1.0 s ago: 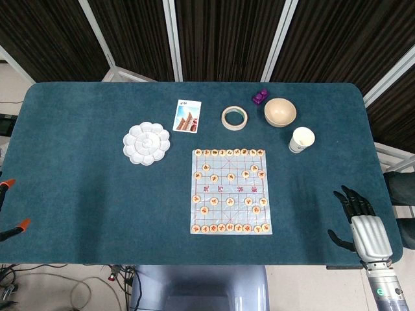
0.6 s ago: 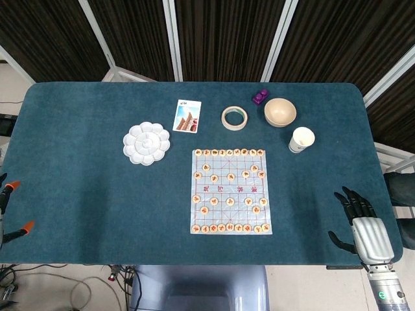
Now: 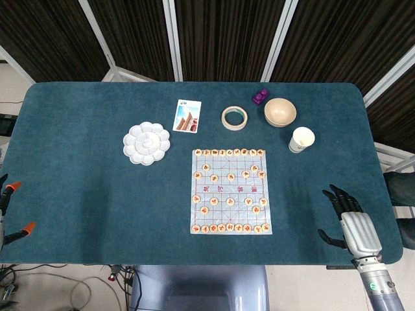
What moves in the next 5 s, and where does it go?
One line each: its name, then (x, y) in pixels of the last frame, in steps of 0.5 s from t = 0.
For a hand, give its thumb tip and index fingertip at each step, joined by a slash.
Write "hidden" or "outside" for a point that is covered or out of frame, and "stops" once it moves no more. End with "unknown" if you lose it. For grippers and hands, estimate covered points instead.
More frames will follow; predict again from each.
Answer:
left robot hand: (35, 223)/(21, 183) (40, 224)/(27, 185) (40, 224)/(27, 185) (42, 224)/(30, 185) stops
right robot hand: (318, 230)/(323, 190) (299, 213)/(294, 180) (280, 207)/(275, 185) (273, 209)/(268, 191) (268, 209)/(264, 193) (266, 207)/(263, 192) (266, 207)/(263, 193) (266, 207)/(264, 194) stops

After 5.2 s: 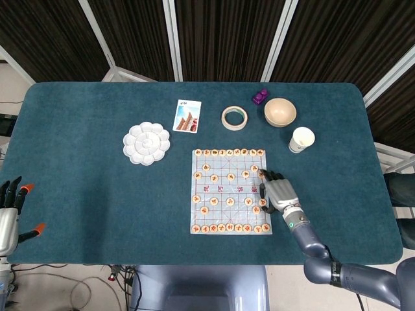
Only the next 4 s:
round wooden xiangqi piece with red character: (263, 202) (262, 201) (262, 199) (263, 196) (264, 193) stops
right robot hand: (263, 207)/(263, 198) (262, 207)/(261, 197) (262, 204)/(262, 194) (263, 201)/(263, 191) (264, 198)/(264, 189) (264, 199)/(264, 189) (264, 199)/(264, 189) (264, 199)/(264, 188) (268, 196)/(268, 174)

